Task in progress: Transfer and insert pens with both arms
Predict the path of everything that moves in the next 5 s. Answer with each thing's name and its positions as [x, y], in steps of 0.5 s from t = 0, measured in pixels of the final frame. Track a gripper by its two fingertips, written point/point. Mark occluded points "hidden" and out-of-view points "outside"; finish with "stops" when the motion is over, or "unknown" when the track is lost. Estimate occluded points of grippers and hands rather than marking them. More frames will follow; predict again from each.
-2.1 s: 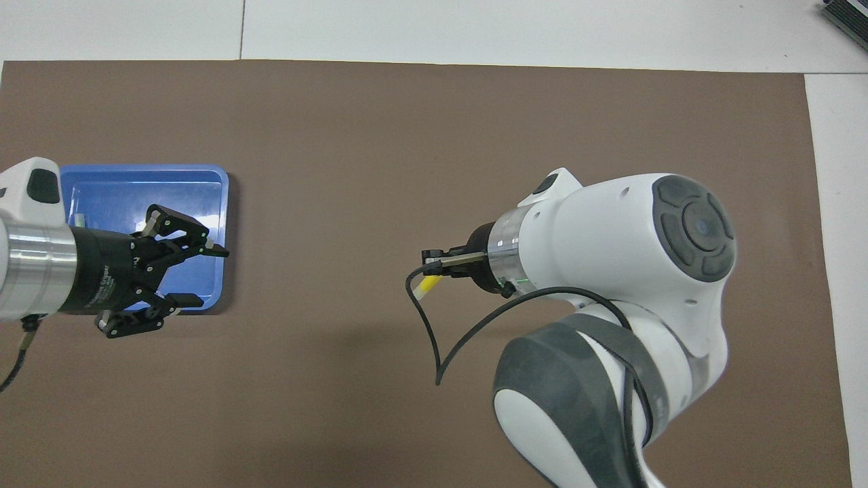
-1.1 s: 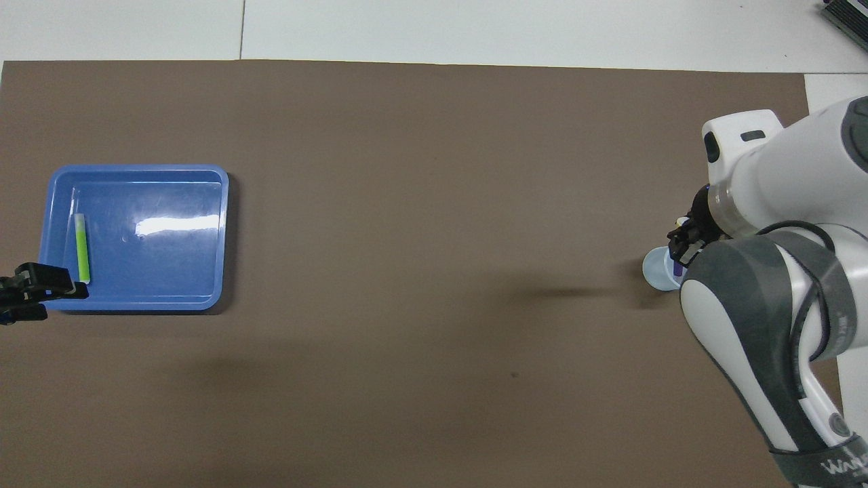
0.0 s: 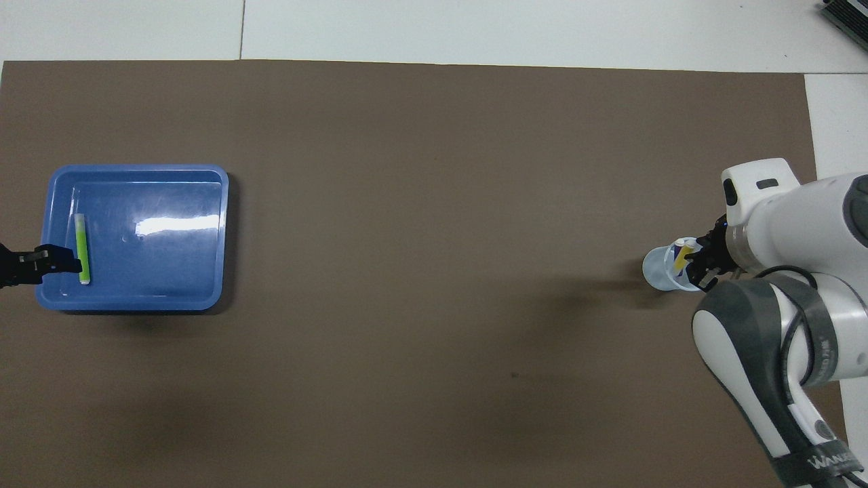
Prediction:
green pen: [83, 249] [83, 249] [83, 249] [83, 249] [83, 249] [83, 249] [85, 248] [83, 248] [77, 249] [76, 247] [91, 226]
robot's left gripper: [74, 264]/[35, 276] [85, 255]/[47, 264] [84, 244]/[48, 251] [89, 238]/[55, 245] [94, 236]/[64, 242] [89, 234]/[74, 236] [85, 234]/[77, 236] [85, 235]/[77, 236] [76, 236]/[67, 238] [74, 233]/[65, 237] [85, 210]/[79, 218]
robot's right gripper: [702, 244]/[692, 258] [717, 226]/[685, 274] [693, 226]/[654, 271] [634, 238]/[586, 269] [573, 253]/[519, 263] [512, 262]/[459, 249] [466, 272]/[415, 245] [440, 268]/[393, 233] [429, 268]/[383, 230] [426, 267]/[381, 229] [411, 270]/[367, 230]

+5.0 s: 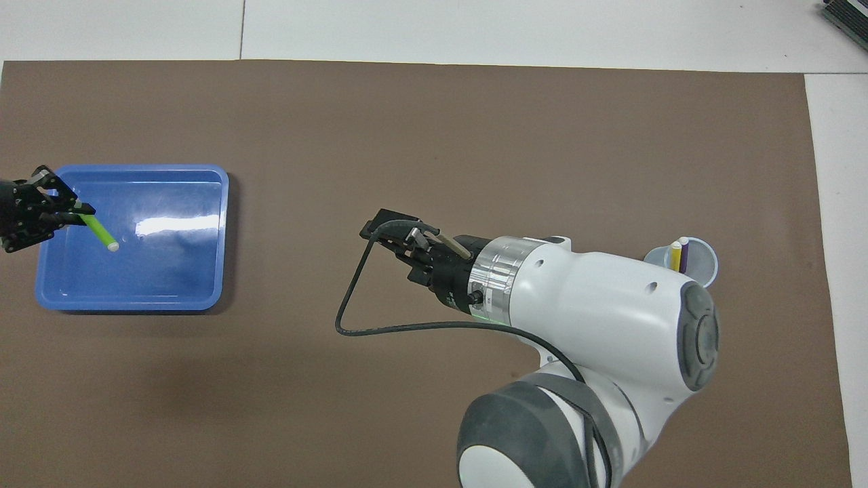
green pen: [92, 225] [129, 216] [167, 232] [210, 248] [234, 255] [244, 256] stops
robot's left gripper: [86, 209]/[81, 217] [121, 199]/[117, 209] [161, 218]/[158, 229] [192, 241]/[190, 253] [222, 248]/[221, 260] stops
robot's right gripper: [411, 271]/[367, 230] [410, 267]/[369, 225] [392, 271]/[349, 230] [369, 277]/[325, 239] [348, 272]/[304, 231] [324, 288]/[278, 247] [304, 283]/[258, 239] [289, 271]/[251, 235] [279, 263]/[254, 239] [274, 258]/[259, 244] [271, 256]/[262, 247]

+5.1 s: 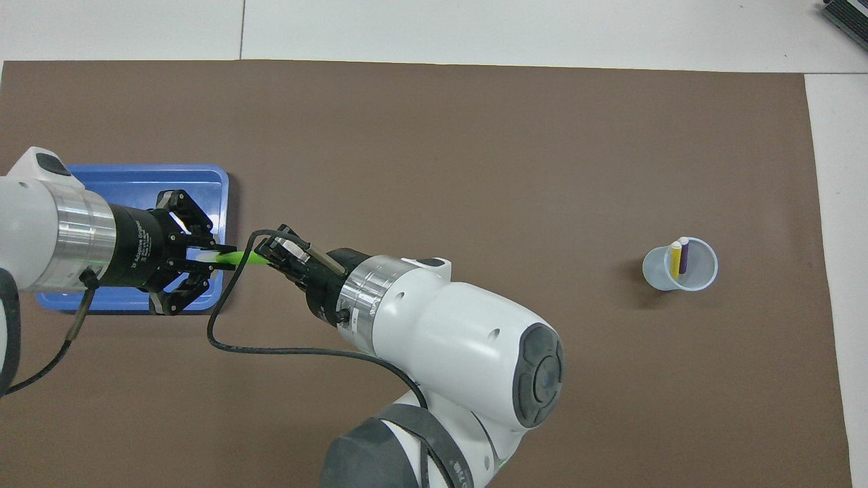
green pen: [241, 258] [242, 258] [258, 261] [324, 271] [417, 277] hidden hidden hidden hidden hidden [674, 266]
robot's left gripper: [228, 250]/[227, 263] [230, 244]/[228, 271] [229, 232]/[225, 284] [195, 229]/[177, 278] [120, 247]/[84, 281] [80, 265]/[30, 278] [62, 260]/outside [56, 254]/outside [55, 248]/outside [60, 236]/outside [58, 227]/outside
robot's right gripper: [272, 255]/[262, 247] [272, 254]/[263, 245] [280, 251]/[270, 244] [336, 256]/[324, 254] [425, 256]/[414, 260] [546, 235]/[537, 243] [651, 231]/[644, 242] [701, 243]/[696, 254] [693, 246]/[688, 256] [695, 240]/[682, 266] [724, 226]/[690, 278]

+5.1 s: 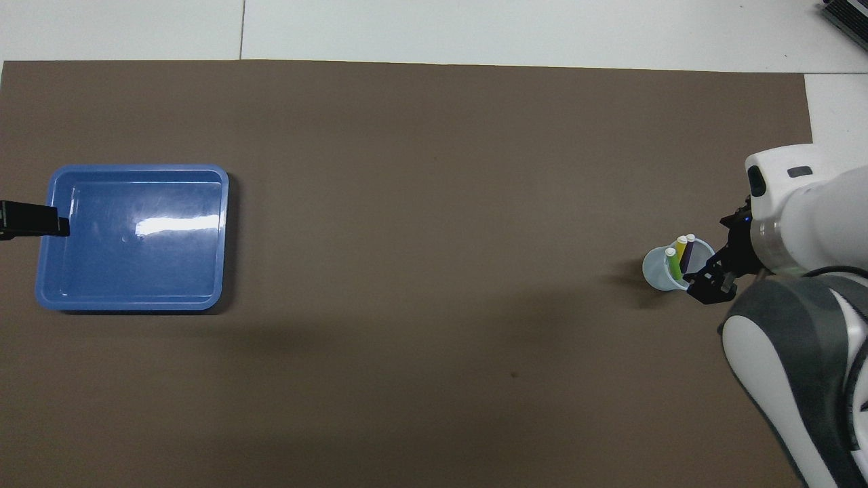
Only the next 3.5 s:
robot's left gripper: [62, 226]/outside [93, 216]/[21, 221] [115, 217]/[43, 220] [106, 237]/[34, 240] stops
robot's right gripper: [732, 225]/[695, 277] [780, 246]/[722, 290] [793, 257]/[724, 290] [803, 222]/[733, 251] [799, 209]/[729, 235] [797, 214]/[726, 238] [798, 214]/[727, 239] [796, 232]/[724, 251]

